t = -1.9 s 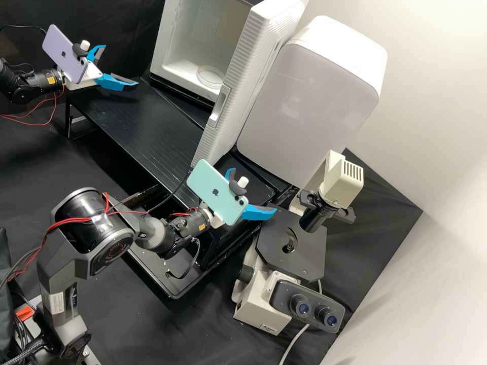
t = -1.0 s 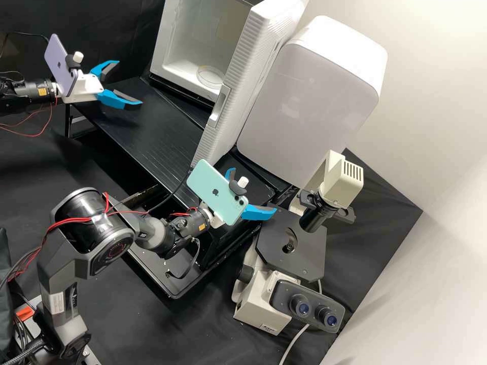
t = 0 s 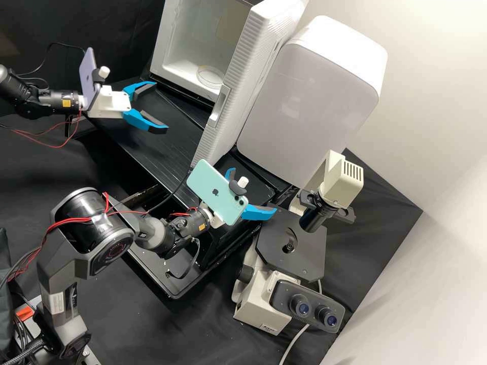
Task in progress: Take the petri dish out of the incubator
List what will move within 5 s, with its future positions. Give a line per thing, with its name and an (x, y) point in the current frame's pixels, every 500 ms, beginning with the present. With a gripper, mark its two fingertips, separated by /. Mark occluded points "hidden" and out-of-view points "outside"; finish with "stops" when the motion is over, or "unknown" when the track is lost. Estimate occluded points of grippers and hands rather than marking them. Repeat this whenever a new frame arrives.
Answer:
robot's left gripper: (161, 127)/(149, 87) (181, 112)/(163, 74) (193, 99)/(171, 64) (208, 101)/(184, 68) (214, 94)/(183, 62) (215, 90)/(182, 58) (220, 88)/(186, 57) (219, 95)/(185, 64) (219, 94)/(185, 64) (221, 83)/(186, 57) (219, 80)/(181, 52)

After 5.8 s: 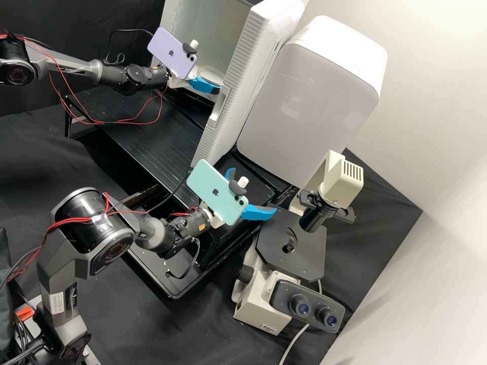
robot's left gripper: (220, 88)/(183, 59) (219, 86)/(180, 59) (221, 87)/(183, 60) (215, 78)/(198, 66) (217, 81)/(201, 68) stops

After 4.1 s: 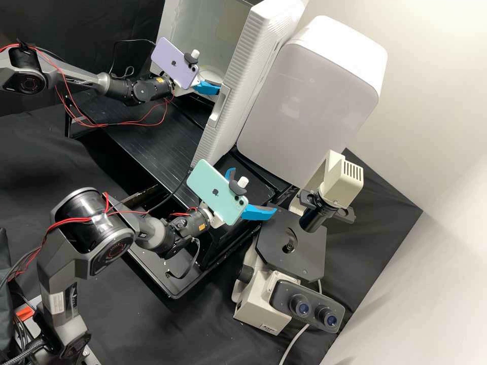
clear petri dish: (211, 77) (210, 76) (210, 76) (205, 78) (194, 83) (176, 96) (156, 114) (145, 129) (145, 129) (146, 125) (146, 125)
robot's left gripper: (217, 81)/(201, 69) (217, 82)/(201, 70) (216, 84)/(200, 71) (212, 85)/(197, 73) (201, 91)/(188, 78) (180, 103)/(170, 87) (156, 122)/(149, 105) (143, 141)/(137, 125) (146, 137)/(140, 121) (148, 144)/(131, 107) (147, 135)/(125, 92)

